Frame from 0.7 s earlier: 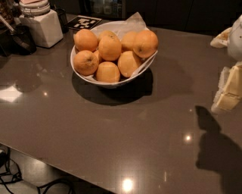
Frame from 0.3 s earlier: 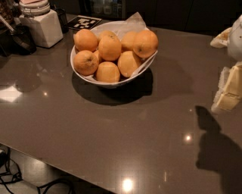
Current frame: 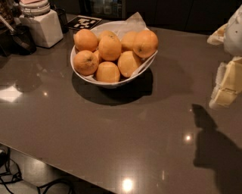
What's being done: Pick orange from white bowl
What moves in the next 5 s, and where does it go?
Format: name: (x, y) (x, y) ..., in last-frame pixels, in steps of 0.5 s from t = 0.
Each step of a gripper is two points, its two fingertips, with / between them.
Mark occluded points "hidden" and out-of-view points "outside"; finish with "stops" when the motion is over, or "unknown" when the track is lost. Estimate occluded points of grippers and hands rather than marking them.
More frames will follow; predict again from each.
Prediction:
robot gripper: (214, 106)/(210, 41) (203, 95)/(195, 38) (192, 85)/(186, 29) (182, 76)/(179, 18) (172, 68)/(172, 10) (162, 59)/(164, 3) (153, 48)/(155, 0) (148, 43)/(152, 0) (145, 42)/(149, 0) (142, 43)/(147, 2) (140, 44)/(146, 8)

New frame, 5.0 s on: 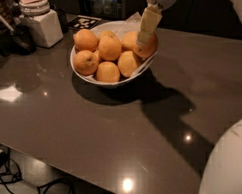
orange: (146, 44) (146, 44) (146, 44) (146, 44) (146, 44) (145, 44) (145, 44) (147, 39) (148, 36) (150, 37) (158, 40)
robot gripper: (140, 44)/(146, 8) (140, 47)/(145, 13) (140, 49)/(145, 18) (140, 52)/(145, 23) (140, 56)/(144, 28) (138, 58)/(143, 33) (138, 56)/(143, 36) (140, 51)/(146, 30) (142, 49)/(147, 28) (144, 50)/(149, 29) (151, 53)/(155, 30)

